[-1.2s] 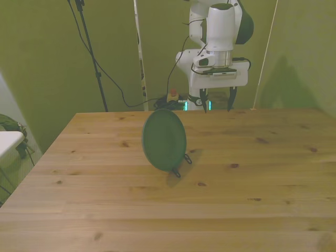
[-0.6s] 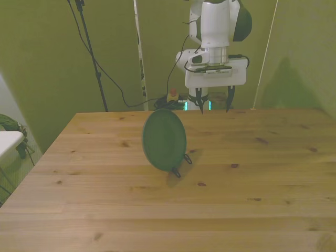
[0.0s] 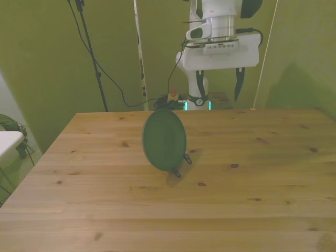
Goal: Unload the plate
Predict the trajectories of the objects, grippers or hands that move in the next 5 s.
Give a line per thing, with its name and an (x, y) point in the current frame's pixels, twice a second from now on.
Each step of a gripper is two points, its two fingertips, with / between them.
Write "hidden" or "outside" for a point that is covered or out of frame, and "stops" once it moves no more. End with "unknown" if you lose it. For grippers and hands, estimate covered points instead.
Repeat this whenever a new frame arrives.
green plate: (164, 140) (164, 140) (164, 140) (164, 140) (164, 140) (164, 140) (164, 140) (164, 140) (164, 140) (169, 138) (178, 134)
black wire plate stand: (169, 151) (169, 151) (169, 151) (169, 151) (169, 151) (169, 151) (169, 151) (169, 151) (169, 151) (175, 151) (181, 152)
gripper: (206, 101)/(234, 100) (194, 81)/(224, 81) (164, 78)/(191, 81) (143, 85)/(166, 93) (146, 101)/(170, 109) (146, 104)/(170, 113) (145, 106)/(168, 116) (146, 108)/(168, 117) (150, 111)/(163, 116) (154, 112)/(157, 114) (157, 112)/(157, 112)

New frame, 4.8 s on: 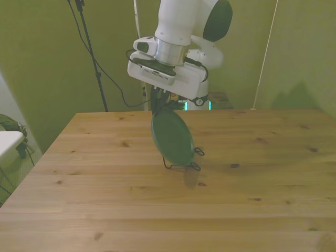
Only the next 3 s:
green plate: (173, 137) (185, 130) (247, 126) (241, 128) (234, 130) (228, 130) (223, 129)
gripper: (156, 113)/(156, 113) (165, 107)/(165, 107) (223, 106)/(223, 106) (242, 119)/(242, 119) (218, 118)/(218, 118) (200, 131)/(200, 131) (199, 131)/(199, 131)

